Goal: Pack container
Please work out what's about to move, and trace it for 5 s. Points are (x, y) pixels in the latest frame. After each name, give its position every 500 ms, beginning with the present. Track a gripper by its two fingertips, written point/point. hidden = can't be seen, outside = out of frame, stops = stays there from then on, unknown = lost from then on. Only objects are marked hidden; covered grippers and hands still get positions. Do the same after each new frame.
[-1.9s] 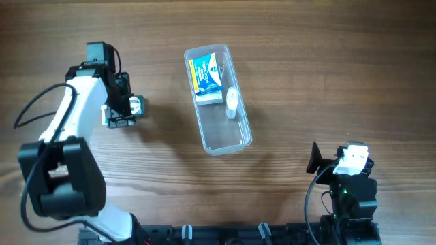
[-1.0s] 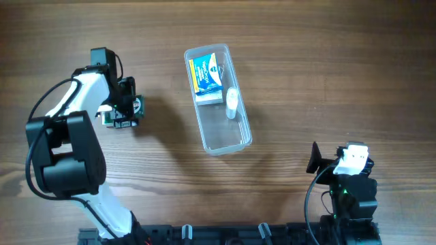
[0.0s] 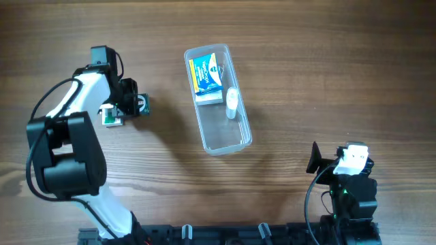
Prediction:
small dark green box: (140, 104) (149, 84) (183, 75) (199, 85) (210, 101) (215, 109) (213, 110) stops
left gripper: (137, 93)/(138, 115) (146, 71)/(147, 97) (184, 63)/(181, 87) (200, 74)/(197, 98) (210, 90)/(210, 113) (215, 97)/(215, 121) (213, 98)/(213, 121) (212, 91)/(213, 117) (181, 85)/(177, 122) (120, 70)/(98, 114) (133, 92)/(90, 110)

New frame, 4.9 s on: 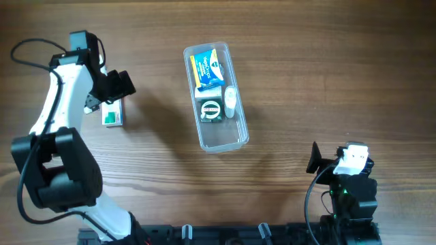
white and green carton: (112, 106) (112, 106) (112, 106) (112, 106) (112, 106) (110, 95) (140, 59) (168, 61) (193, 74) (213, 87) (208, 98)
left gripper: (134, 91)/(91, 110) (129, 96)/(89, 109) (131, 101)/(90, 110) (127, 102)/(95, 108) (123, 104)/(100, 107) (119, 95)/(99, 99) (149, 65)/(128, 68) (178, 67)/(156, 70) (204, 77)/(183, 83) (224, 87)/(203, 94) (218, 97)/(197, 104)

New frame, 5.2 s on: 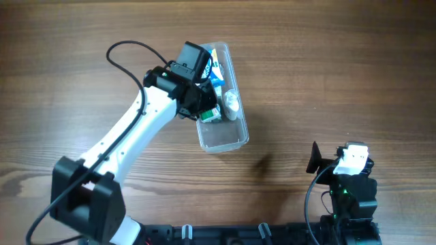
white and green carton: (206, 102) (207, 113) (208, 124) (208, 129) stops
left gripper: (216, 101)/(195, 108) (219, 91)/(193, 106) (221, 80)/(191, 105) (192, 59)/(163, 86) (142, 29)/(118, 57) (137, 75)/(102, 84) (133, 125)/(98, 132) (138, 151)/(105, 153) (141, 154)/(109, 154) (141, 150)/(108, 152) (142, 137)/(109, 144)

